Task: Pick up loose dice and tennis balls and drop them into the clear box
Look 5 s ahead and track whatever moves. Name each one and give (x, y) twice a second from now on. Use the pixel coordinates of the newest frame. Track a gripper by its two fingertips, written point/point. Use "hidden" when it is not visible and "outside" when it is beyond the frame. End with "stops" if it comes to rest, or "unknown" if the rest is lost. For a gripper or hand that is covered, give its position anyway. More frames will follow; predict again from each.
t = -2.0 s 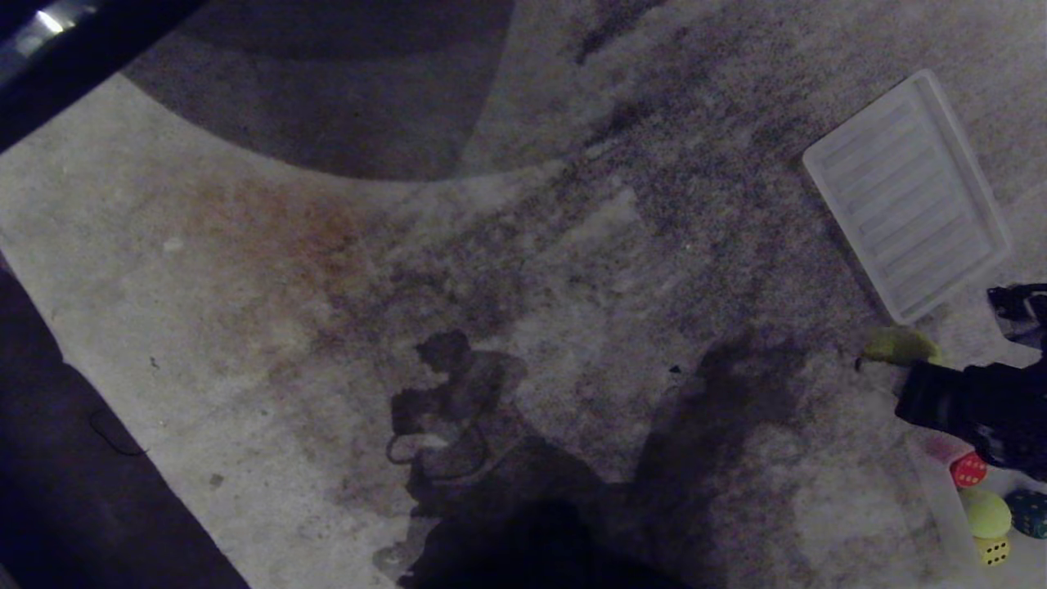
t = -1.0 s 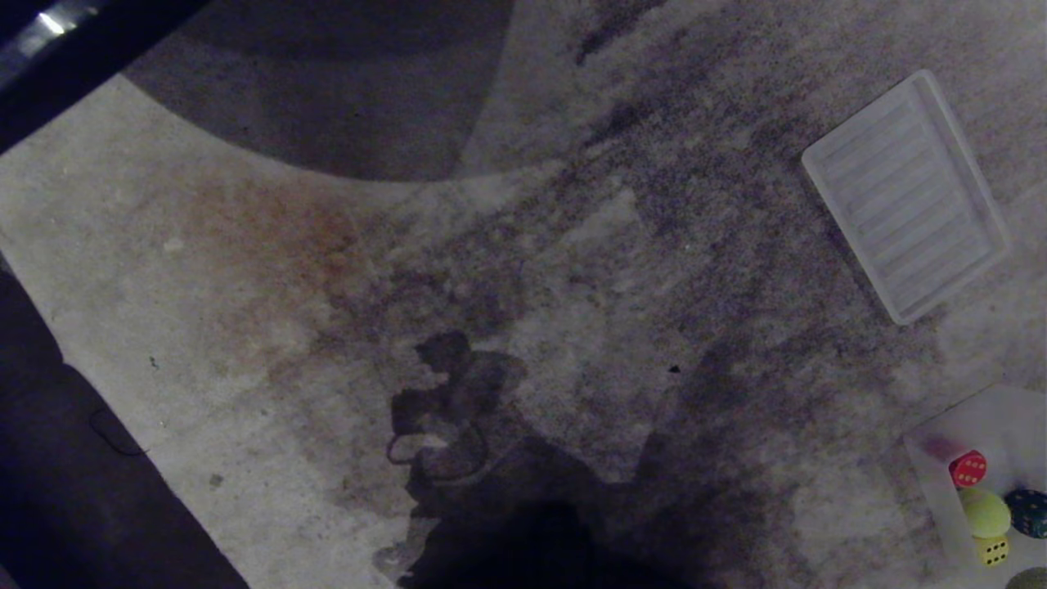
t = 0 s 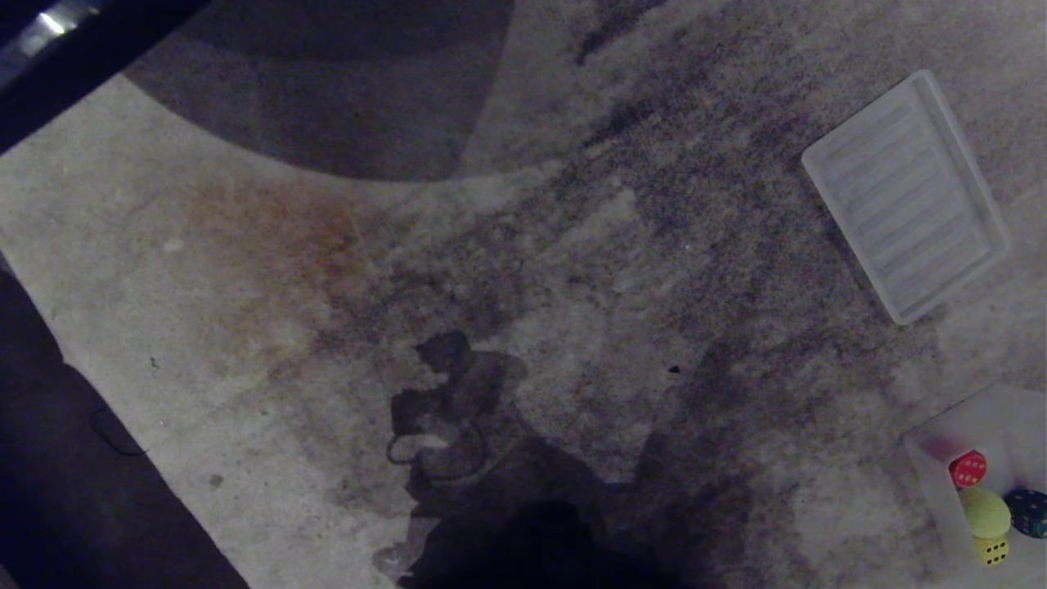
yellow-green tennis ball: hidden hidden hidden hidden hidden hidden hidden (926, 316) (885, 299) (812, 267) (791, 246)
robot's right gripper: outside outside outside outside outside outside outside (956, 385)/(1005, 400) (840, 296)/(875, 313) (826, 309)/(883, 331) (913, 375)/(963, 389)

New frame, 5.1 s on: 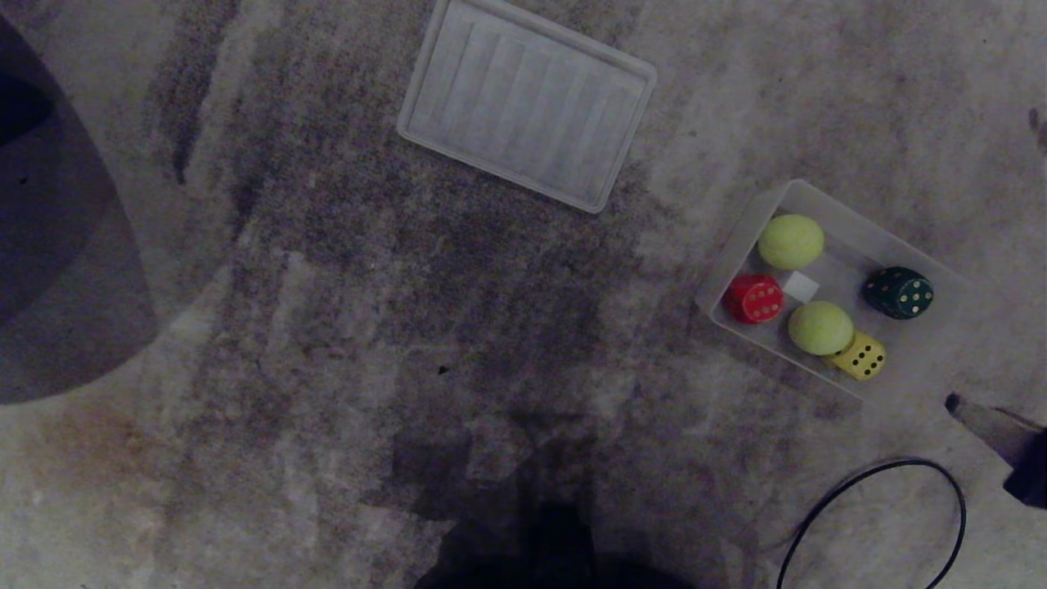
yellow-green tennis ball: (790, 242) (787, 245) (787, 245) (786, 247) (766, 262) (746, 278) (729, 296) (714, 317) (699, 337) (688, 358) (681, 380)
wooden die with black dots: hidden hidden hidden hidden hidden hidden hidden hidden hidden (4, 266) (38, 276)
robot's right gripper: (955, 415)/(998, 424) outside outside stops

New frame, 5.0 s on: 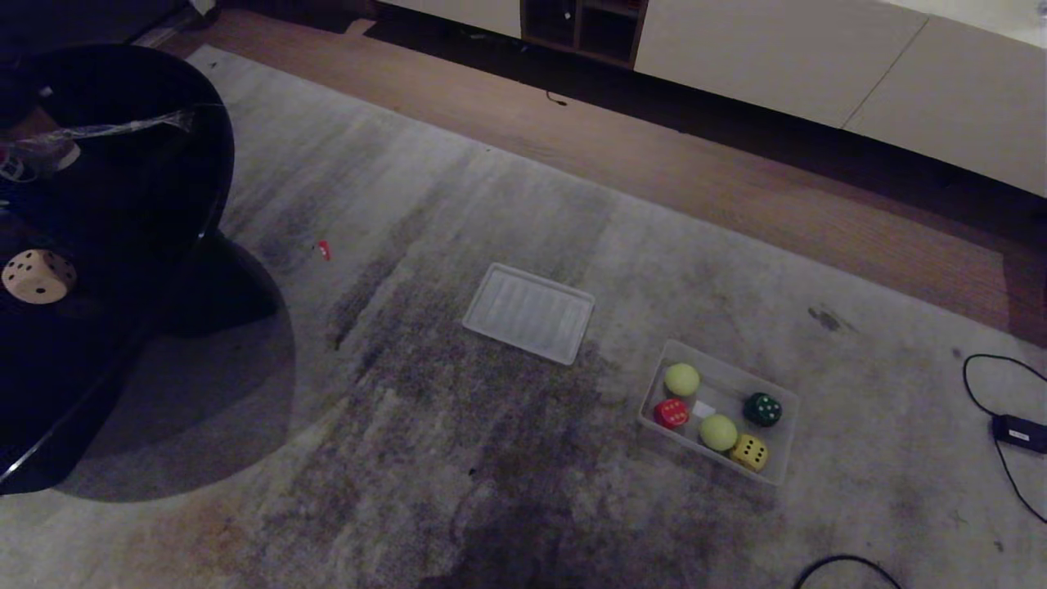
yellow-green tennis ball: (681, 380) (675, 401) (671, 423) (668, 447) (666, 471) (673, 490) (691, 502) (779, 549) hidden hidden hidden
wooden die with black dots: (38, 276) (87, 293) (127, 311) (159, 329) (186, 347) (217, 354) (255, 348) (374, 314) (493, 292) (605, 289) (663, 300)

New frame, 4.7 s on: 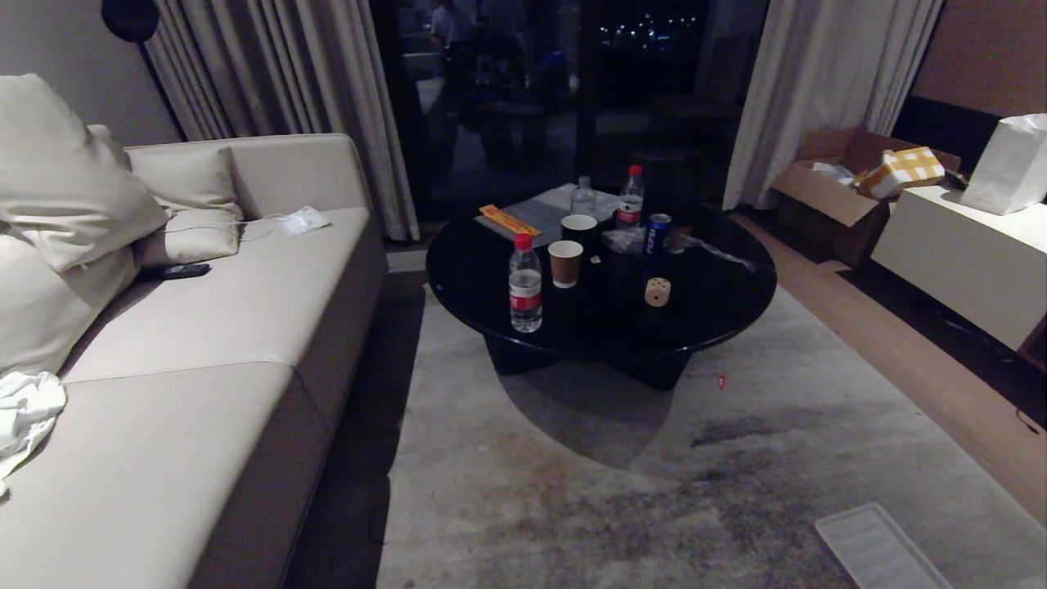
wooden die with black dots: (658, 291) (668, 308) (679, 326) (699, 358) (723, 396) (741, 429) (756, 456) (763, 468) (769, 478) stops

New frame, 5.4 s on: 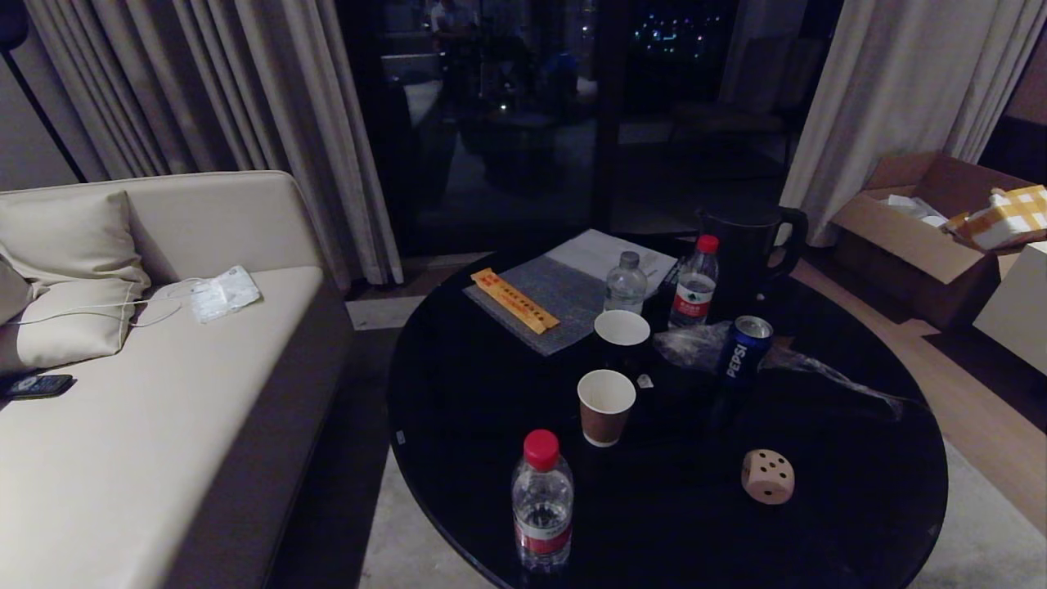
robot's right gripper: outside outside outside outside outside outside outside outside (1010, 524)/(1012, 524) (974, 492)/(975, 492) (924, 481)/(926, 481)

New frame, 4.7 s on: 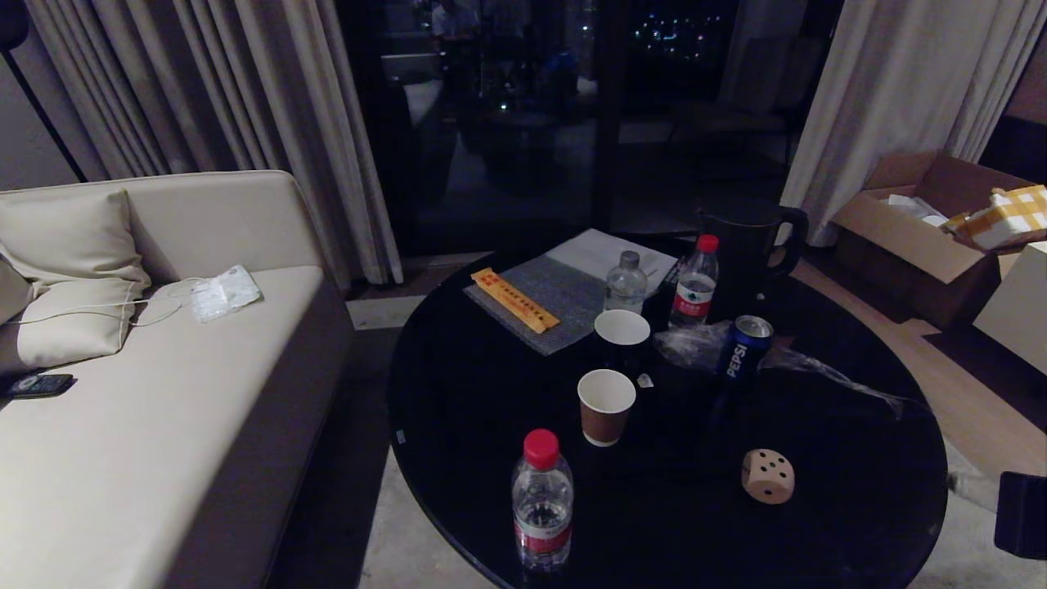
wooden die with black dots: (767, 476) (767, 476) (767, 476) (767, 476) (767, 476) (767, 476) (767, 476) (770, 476) (773, 476) (778, 477) (809, 467)
robot's right gripper: (954, 482)/(956, 483) (913, 486)/(914, 486) (874, 497)/(887, 497) (819, 479)/(876, 478) (768, 473)/(835, 467) (737, 461)/(806, 454) (740, 464)/(813, 458) (754, 494)/(831, 489) (751, 493)/(830, 489) (754, 480)/(799, 477) (780, 474)/(821, 471)

